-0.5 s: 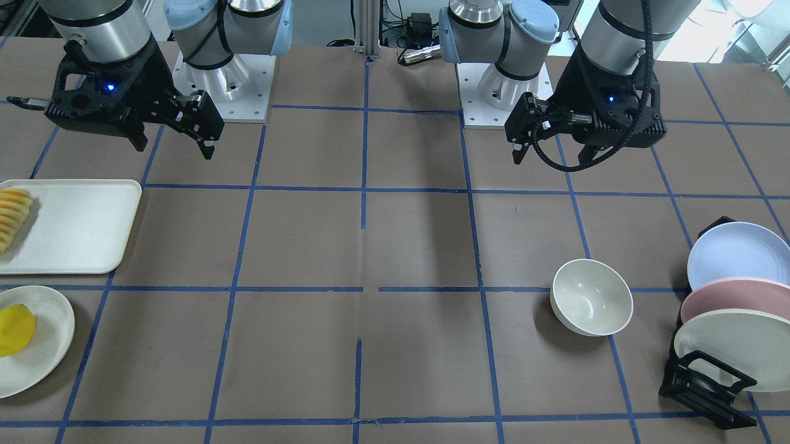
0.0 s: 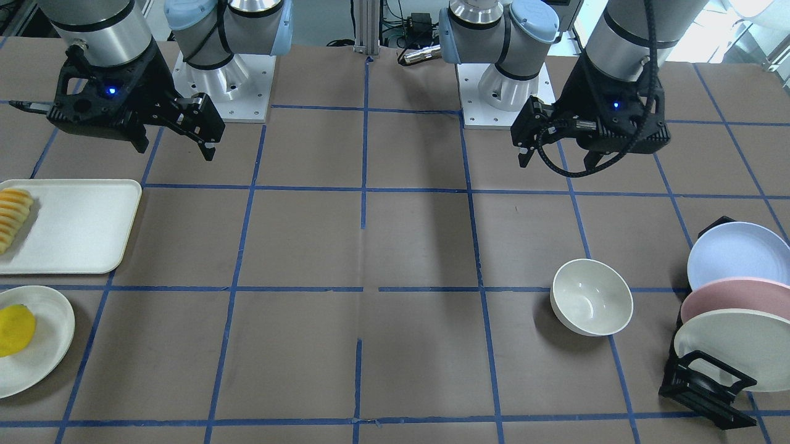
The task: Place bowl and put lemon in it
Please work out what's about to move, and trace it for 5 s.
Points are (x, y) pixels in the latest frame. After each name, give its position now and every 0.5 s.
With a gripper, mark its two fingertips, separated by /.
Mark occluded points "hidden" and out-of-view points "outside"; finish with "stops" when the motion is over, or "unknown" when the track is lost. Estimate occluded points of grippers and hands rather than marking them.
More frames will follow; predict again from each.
white bowl: (591, 297) (591, 297) (591, 297) (591, 297) (591, 297) (591, 296) (591, 295) (577, 286) (497, 279) (408, 273) (376, 272)
yellow lemon: (12, 331) (12, 331) (12, 331) (12, 331) (12, 331) (12, 331) (12, 331) (9, 326) (15, 306) (21, 284) (77, 268)
robot's left gripper: (584, 169)/(524, 165) (651, 227)/(598, 225) (663, 269)/(616, 265) (653, 289)/(610, 288) (638, 298)/(599, 295) (617, 302)/(609, 301) (616, 301)/(616, 301) (607, 288)/(607, 288) (536, 278)/(536, 278) (438, 277)/(438, 277) (401, 274)/(401, 274)
robot's right gripper: (209, 156)/(148, 148) (205, 164)/(144, 156) (153, 200)/(93, 194) (49, 257)/outside (21, 292)/outside (22, 313)/outside (27, 313)/outside (28, 309)/outside (19, 285)/outside (31, 266)/outside (79, 244)/(42, 249)

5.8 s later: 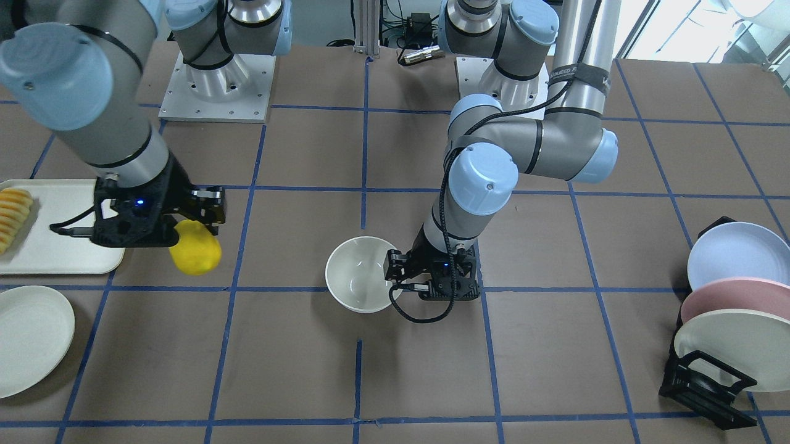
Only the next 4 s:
yellow lemon: (195, 248) (260, 256) (325, 264) (357, 270) (360, 275) (363, 280) stops
robot's left gripper: (429, 285)/(402, 285) (510, 262)/(462, 258) (549, 204)/(492, 198) (561, 171)/(501, 164) (554, 166)/(495, 159) stops
robot's right gripper: (213, 229)/(178, 229) (283, 230)/(251, 230) (348, 245)/(318, 244) (372, 253)/(344, 252) (384, 259)/(347, 257) (370, 244)/(323, 240) (289, 214)/(235, 205) (230, 190)/(171, 182) (206, 176)/(146, 167)

